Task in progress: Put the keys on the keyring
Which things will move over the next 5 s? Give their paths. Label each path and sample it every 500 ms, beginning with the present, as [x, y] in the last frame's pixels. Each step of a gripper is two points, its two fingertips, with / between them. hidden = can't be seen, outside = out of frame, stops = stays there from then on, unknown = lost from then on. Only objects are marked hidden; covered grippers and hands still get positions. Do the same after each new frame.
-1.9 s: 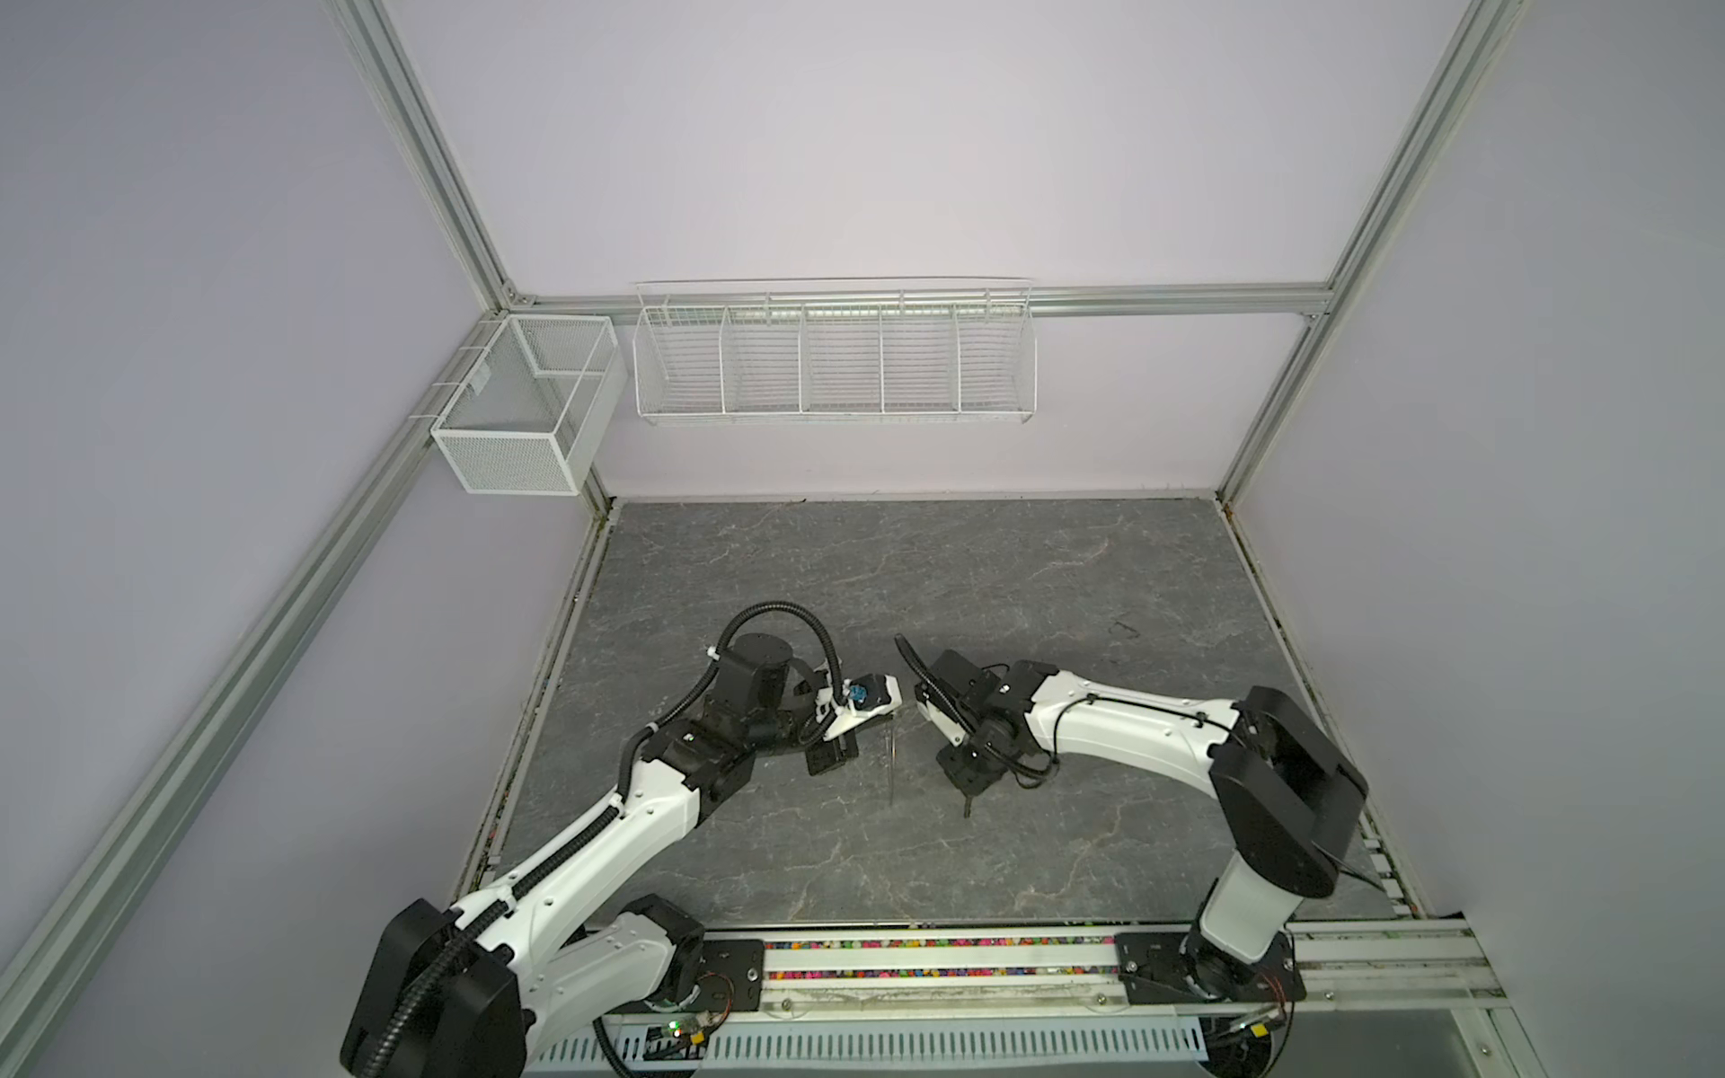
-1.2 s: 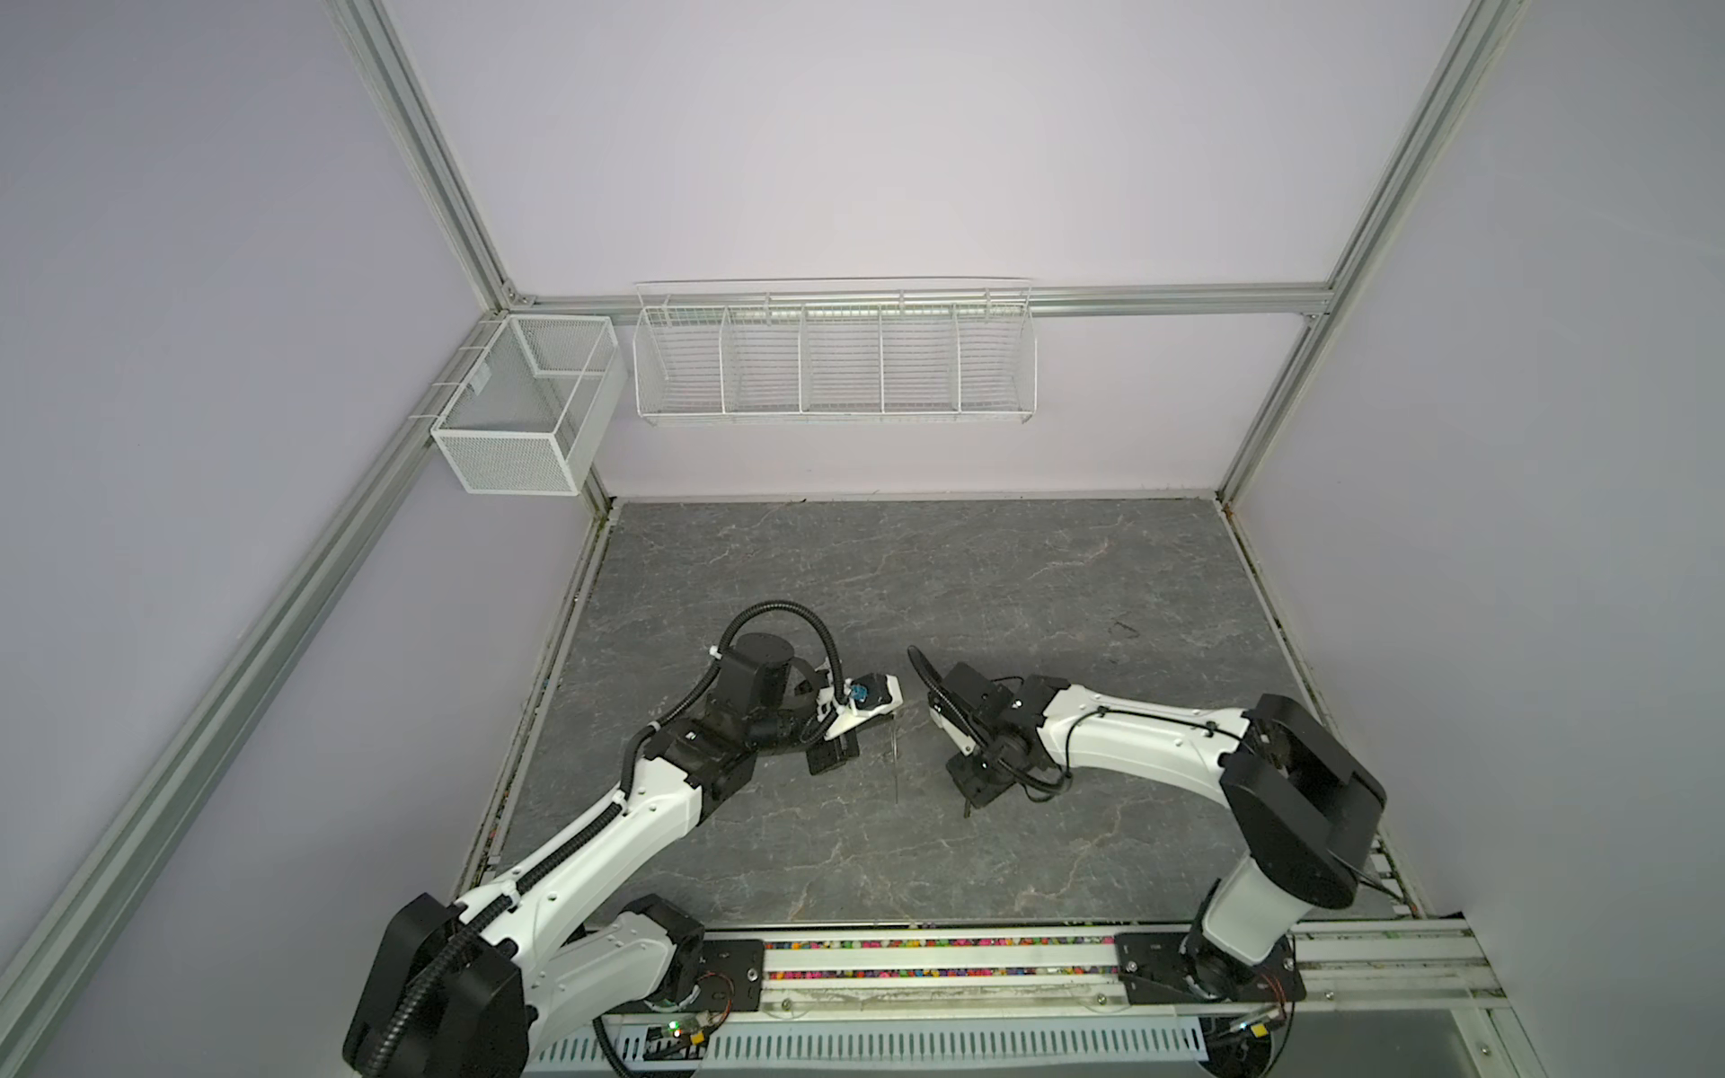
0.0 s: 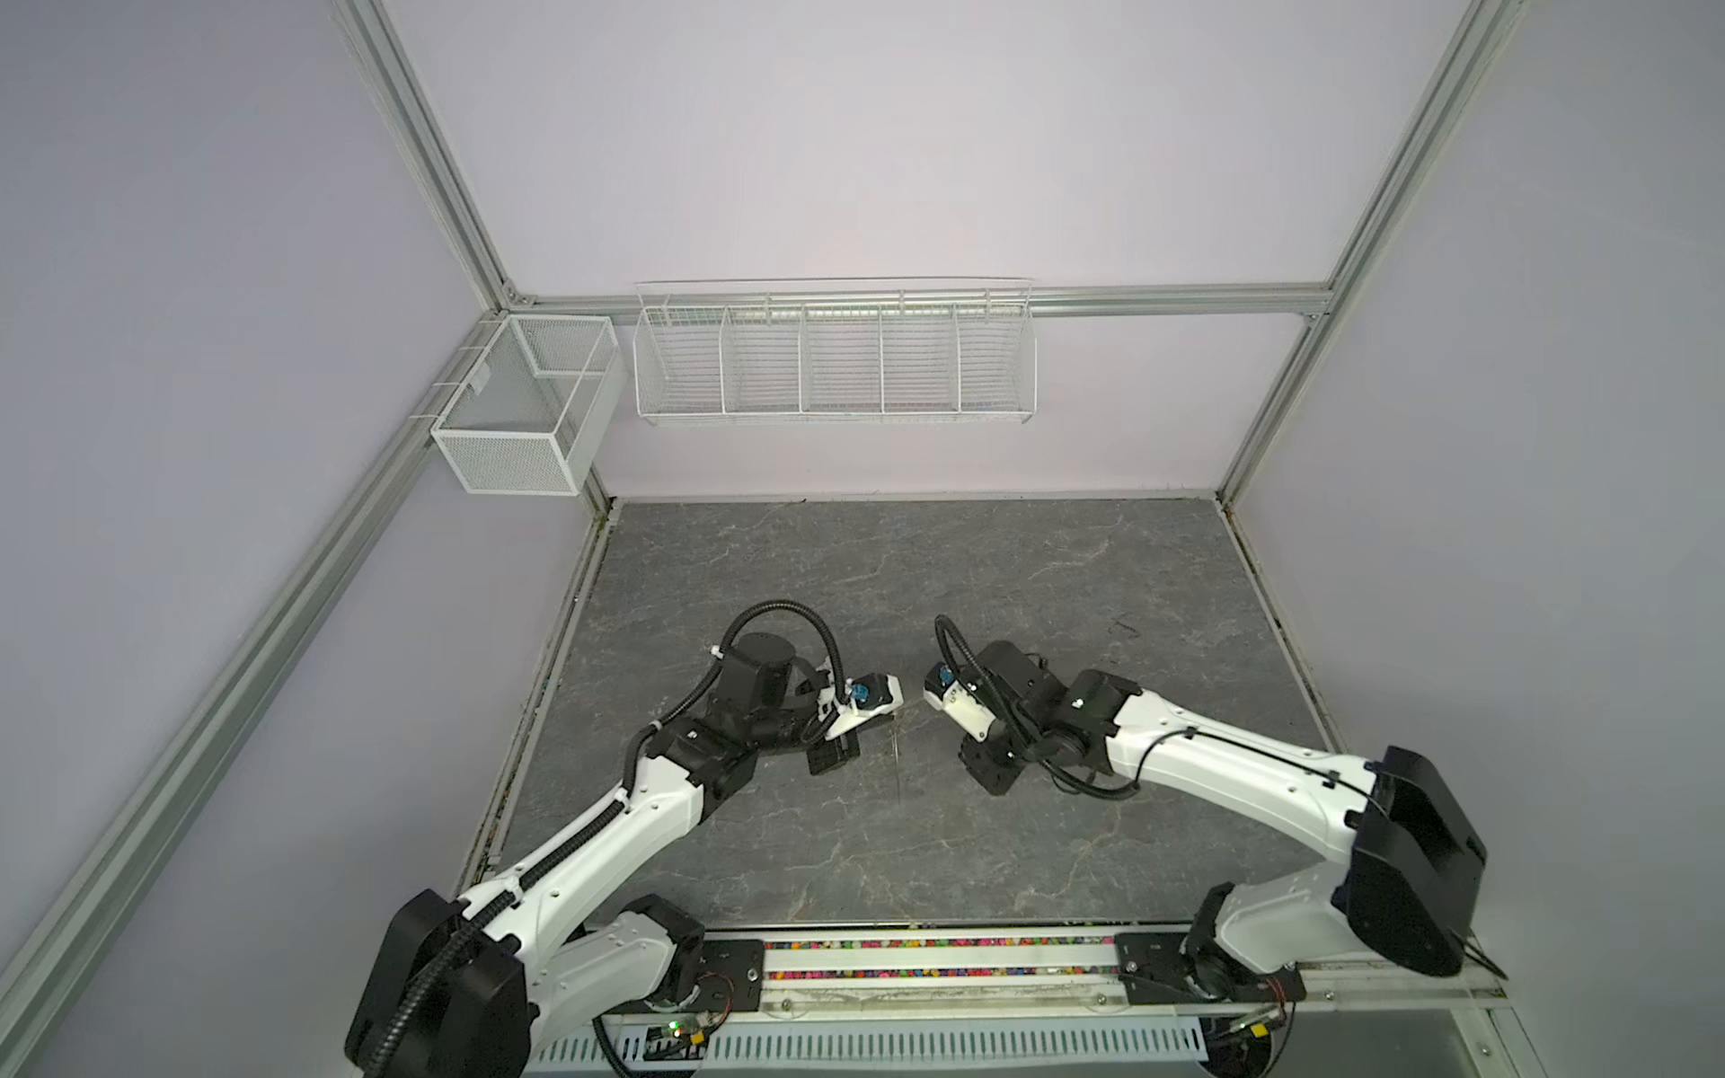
robot's left gripper: [888, 714]/[889, 717] [884, 714]/[885, 716] [880, 716]/[881, 718] [880, 716]/[881, 718] [881, 718]/[881, 720] [881, 719]/[881, 721] [881, 720]/[882, 722] [881, 720]/[882, 722] [884, 721]/[884, 723] [897, 733]/[898, 736] [923, 748]/[923, 751]
robot's right gripper: [968, 754]/[969, 753] [965, 778]/[966, 776] [961, 786]/[962, 785] [962, 790]/[971, 775] [968, 791]/[974, 782] [965, 791]/[970, 783] [963, 789]/[967, 783] [963, 785]/[964, 783] [961, 776]/[962, 774] [969, 758]/[969, 756] [967, 745]/[967, 743]

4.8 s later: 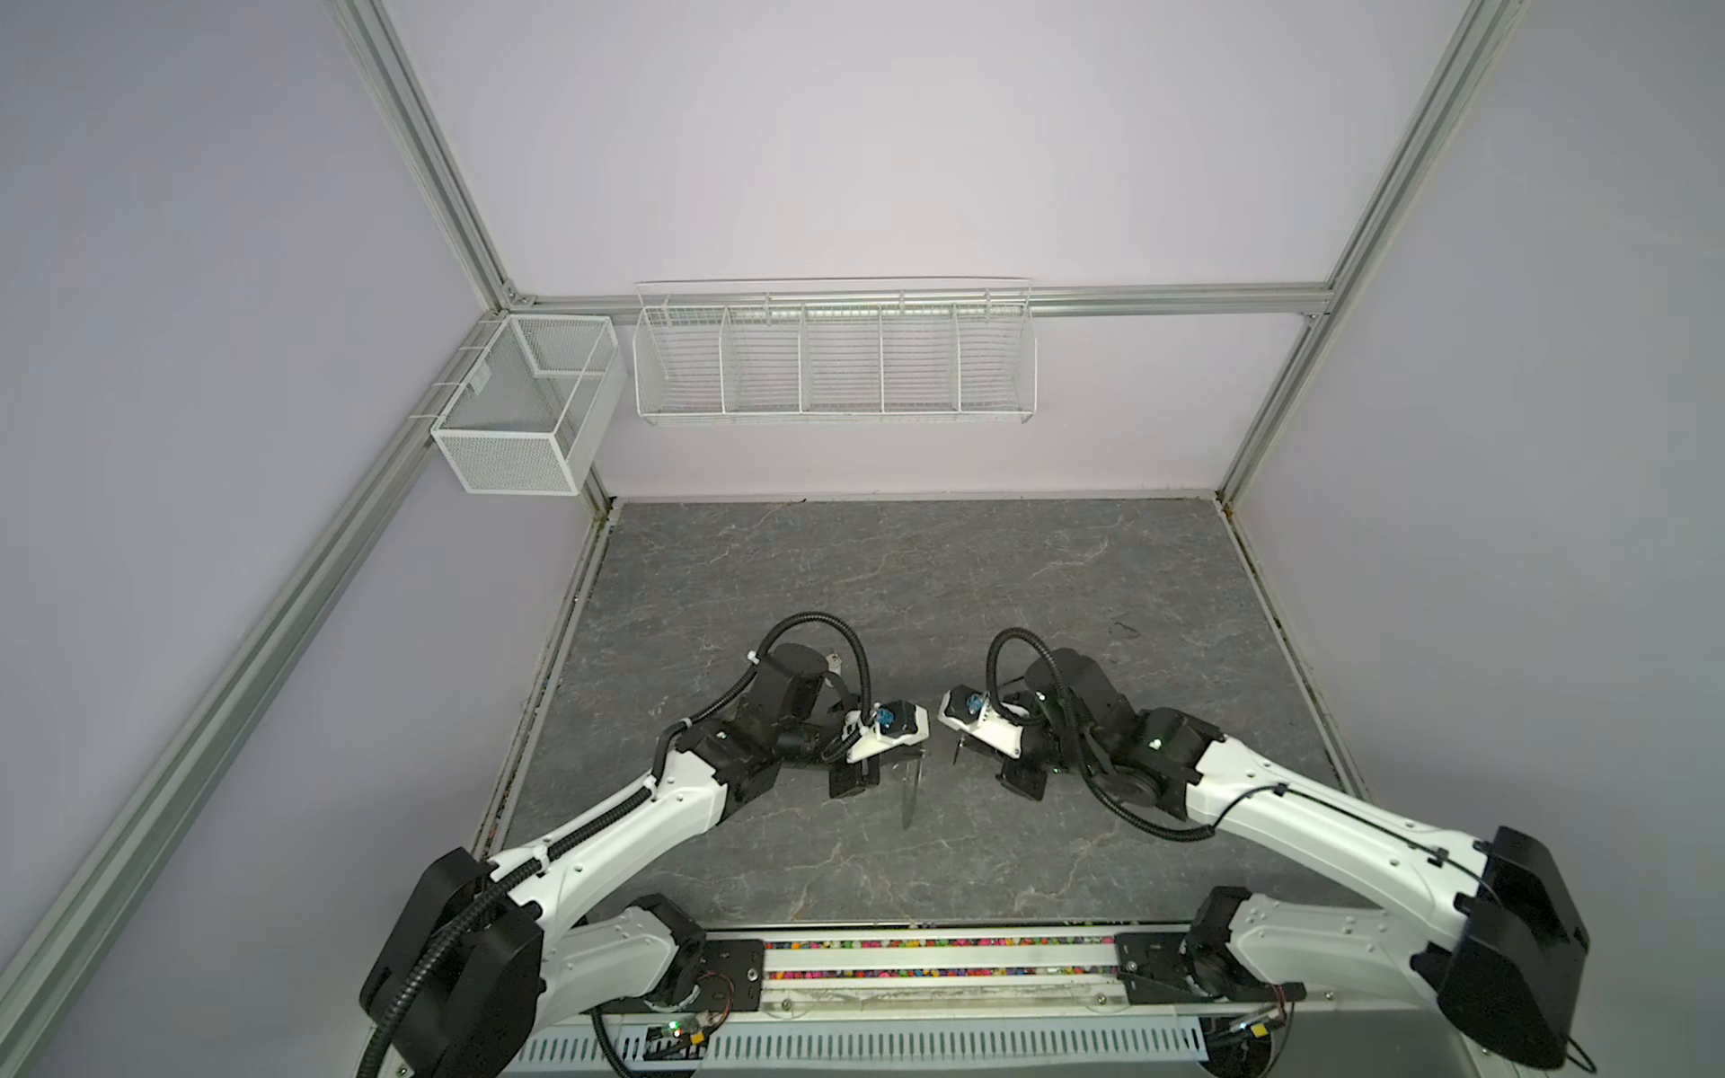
large metal keyring: [911, 787] [923, 792] [934, 798] [944, 802] stops
robot's left gripper: [917, 750]/[917, 753] [933, 752]/[933, 754] [947, 759]/[947, 762] [950, 756]/[950, 759] [948, 760]/[948, 763] [951, 760]/[951, 763] [955, 769]/[955, 771] stops
robot's right gripper: [967, 744]/[968, 742] [968, 751]/[968, 749] [968, 748]/[968, 746] [968, 751]/[968, 749] [977, 753]/[977, 751] [982, 758]/[982, 756] [980, 763]/[980, 761] [978, 768]/[978, 766] stops

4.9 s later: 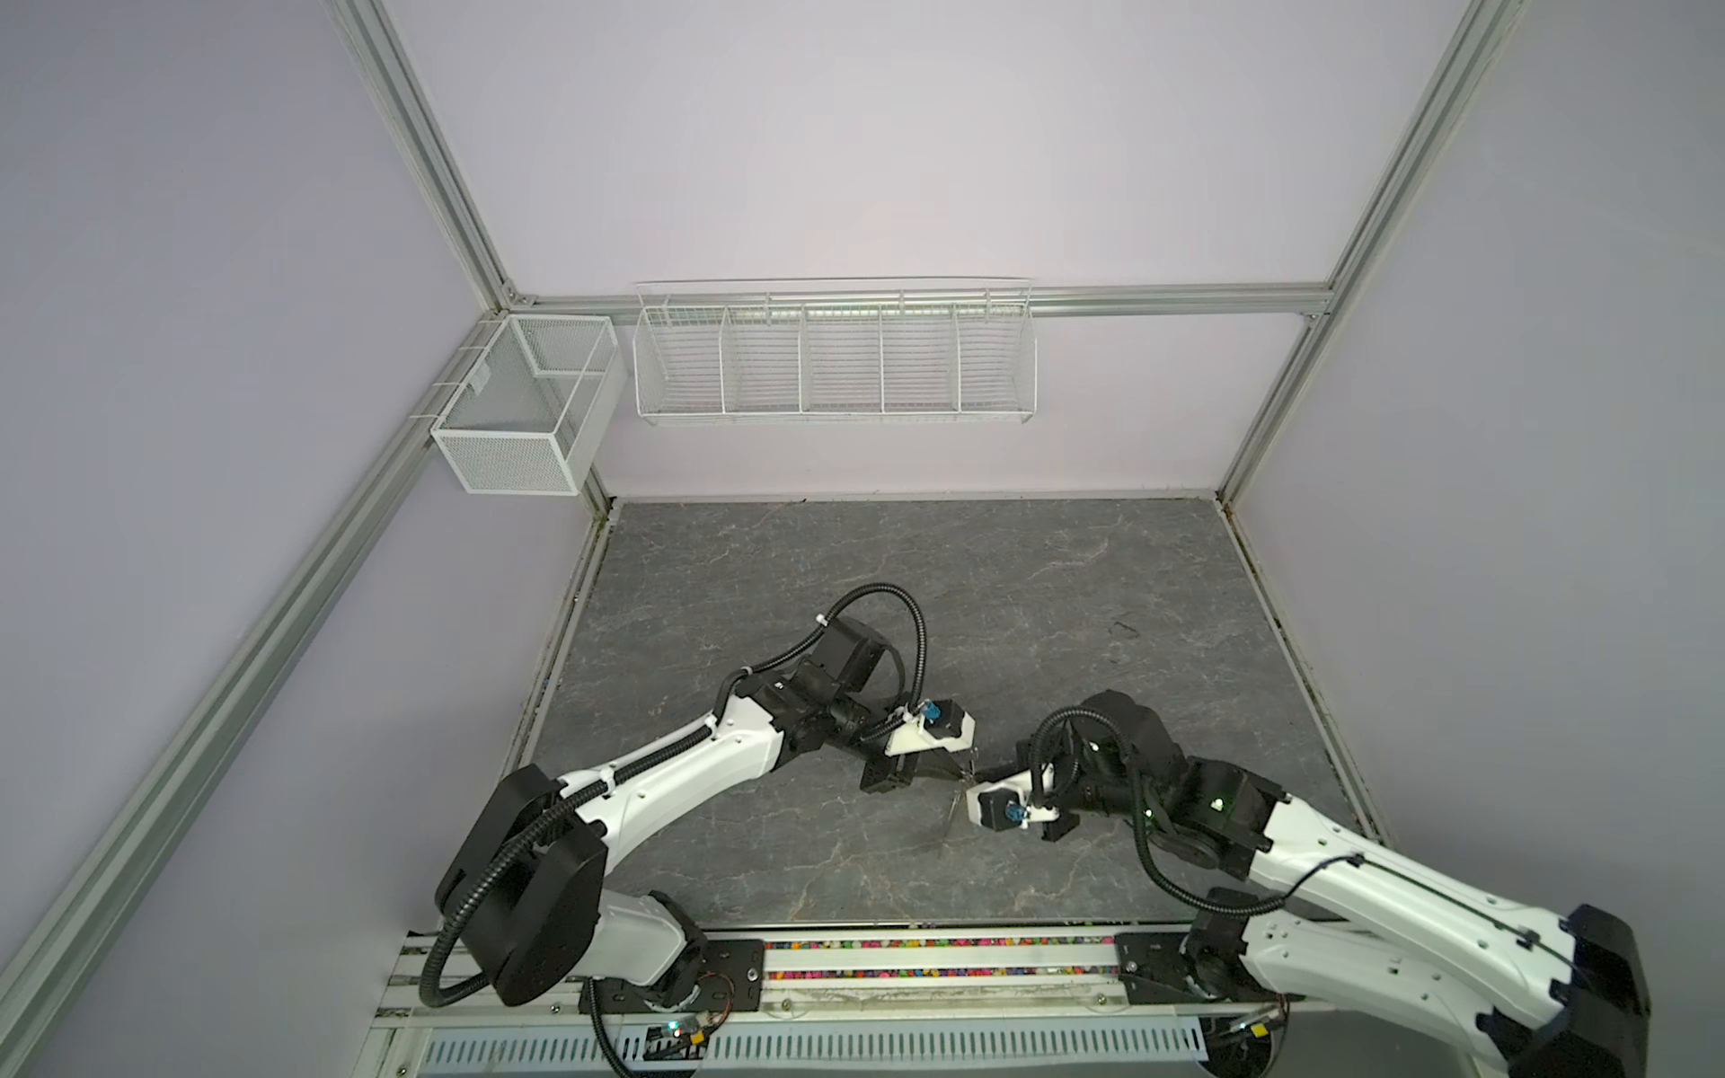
large metal keyring: [952, 811] [952, 811] [952, 811] [957, 809] [957, 806] [960, 792] [960, 779] [961, 768] stops
small key: [970, 773] [972, 773] [973, 773] [973, 773] [970, 771] [968, 757] [972, 744] [972, 731] [971, 721] stops
robot's left gripper: [958, 773]/[958, 776] [960, 773]/[959, 775] [961, 770]/[960, 772] [965, 767]/[964, 770] [962, 763]/[962, 766] [960, 747]/[960, 749] [960, 736]/[960, 739] [958, 720]/[959, 722] stops
robot's right gripper: [978, 777]/[978, 775] [982, 780]/[982, 779] [985, 775]/[985, 773] [985, 777]/[984, 775] [985, 773]/[984, 771] [980, 761]/[979, 759] [987, 761]/[986, 746] [990, 736]/[994, 713] [973, 727]/[979, 706] [973, 714]/[976, 702] [972, 713]/[973, 710]

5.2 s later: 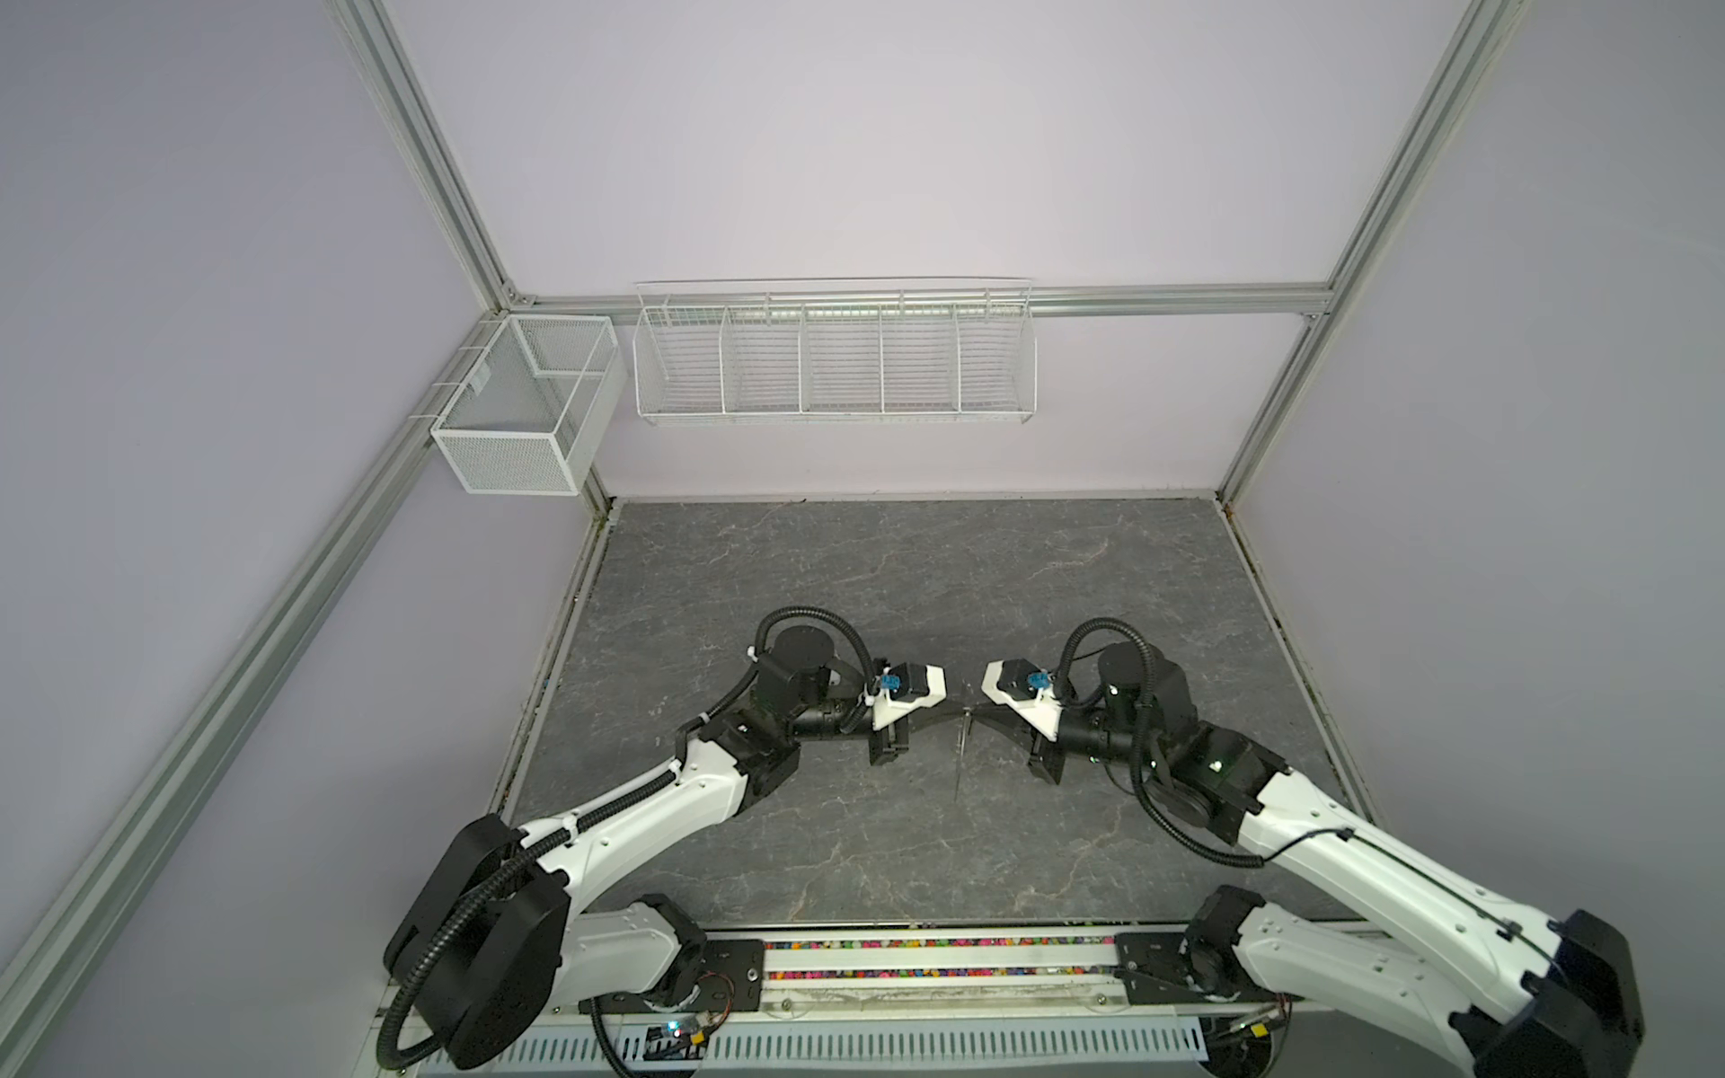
large metal keyring: [960, 755] [956, 756] [952, 757] [957, 765] [953, 763] [950, 763] [956, 753] [968, 736] [992, 736] [976, 741] [958, 734]
robot's left gripper: [961, 708]/[961, 711] [925, 675]/[929, 691] [937, 684]/[939, 699] [958, 695]/[958, 711] [967, 704]/[966, 720] [966, 709]/[965, 718] [967, 710]/[967, 712] stops
robot's right gripper: [973, 713]/[973, 711] [983, 720]/[984, 718] [981, 722]/[982, 720] [979, 724]/[980, 722] [977, 724]/[977, 722] [974, 728]/[975, 725] [979, 721]/[985, 699] [990, 705]/[1000, 684] [989, 696]/[996, 677] [989, 701]/[992, 689] [991, 707]/[992, 704]

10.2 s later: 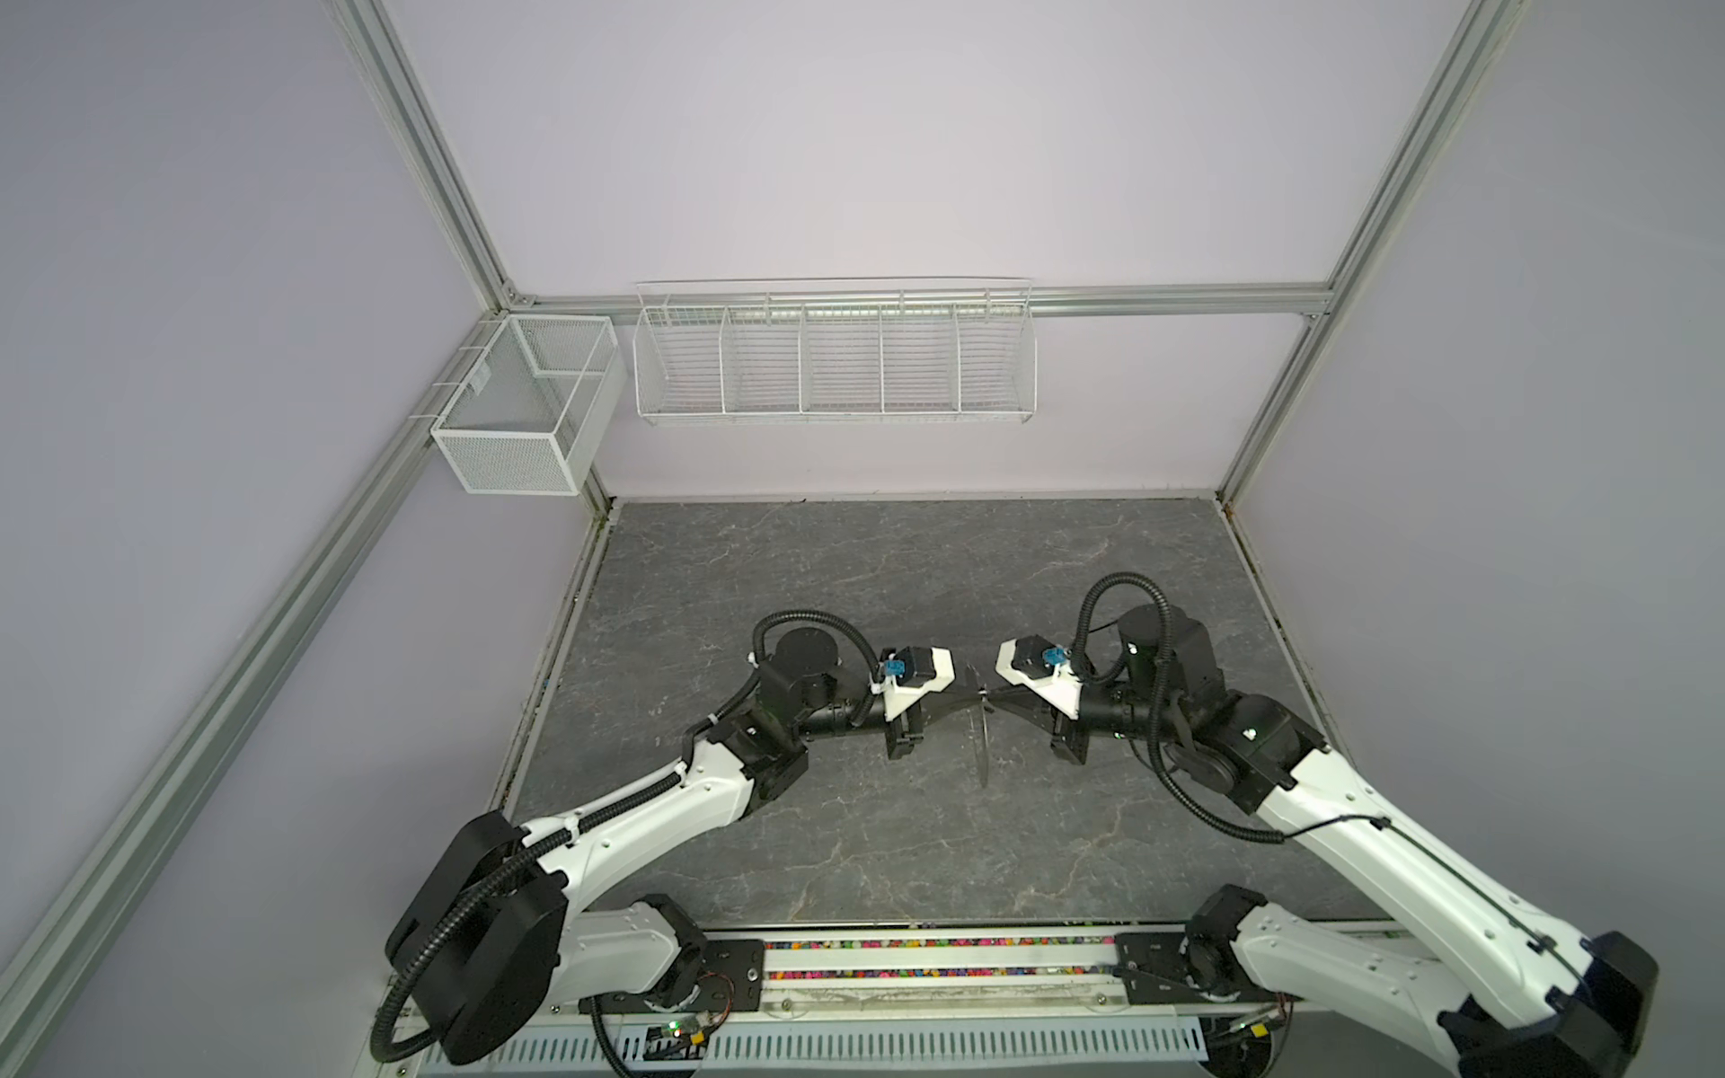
robot's left gripper: [979, 695]/[979, 698] [956, 662]/[962, 683] [959, 665]/[963, 686] [976, 679]/[978, 701] [984, 682]/[985, 700] stops
robot's right gripper: [990, 699]/[991, 696] [995, 706]/[996, 703] [998, 706]/[998, 704] [998, 705]/[998, 703] [995, 708]/[995, 706] [994, 709]/[995, 706] [998, 704]/[999, 702] [1024, 695]/[1030, 678] [1010, 701]/[1018, 676] [999, 702]/[1009, 670] [998, 702]/[999, 698]

